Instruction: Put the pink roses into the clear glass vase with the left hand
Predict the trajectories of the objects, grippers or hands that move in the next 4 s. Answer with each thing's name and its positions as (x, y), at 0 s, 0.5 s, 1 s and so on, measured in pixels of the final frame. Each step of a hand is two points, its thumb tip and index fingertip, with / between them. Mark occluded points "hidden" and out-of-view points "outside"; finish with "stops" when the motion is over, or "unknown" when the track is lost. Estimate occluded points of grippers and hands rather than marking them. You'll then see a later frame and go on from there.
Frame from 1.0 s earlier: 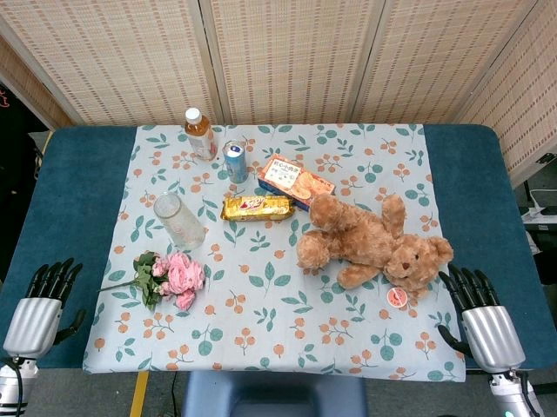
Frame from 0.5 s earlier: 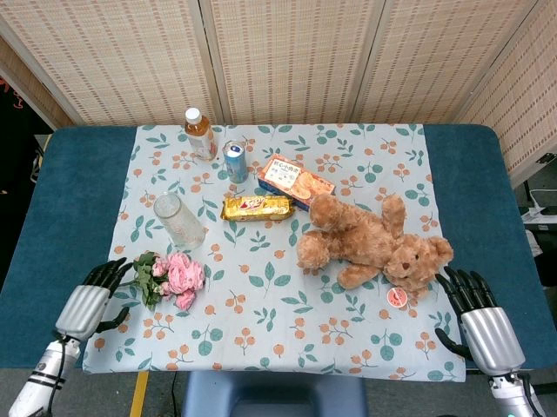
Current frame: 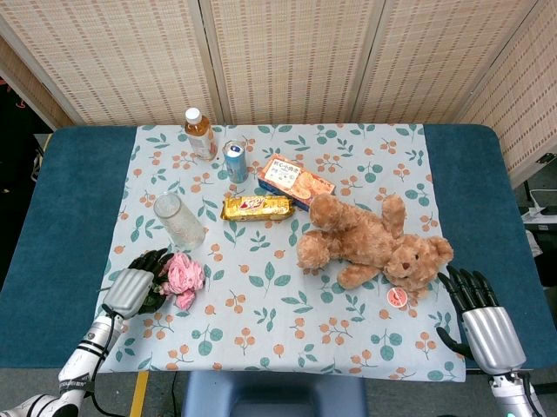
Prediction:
pink rose bouquet: (166, 280) (165, 281) (167, 279) (127, 249) (76, 180) (105, 139) (150, 152) (158, 184) (154, 207)
left robot hand: (165, 295)/(173, 254) (171, 297)/(182, 255) (170, 289)/(174, 258) (135, 263)/(132, 242) (91, 202)/(81, 183) (120, 163)/(108, 144) (159, 175)/(147, 144) (164, 205)/(147, 144) (154, 237)/(138, 169)
right robot hand: (438, 328)/(438, 273) (440, 328)/(440, 273) (441, 325)/(440, 273) (441, 322)/(440, 272) (444, 318)/(443, 268) (449, 313)/(449, 263) (449, 312)/(450, 262) (448, 314)/(449, 264) (445, 317)/(446, 267)

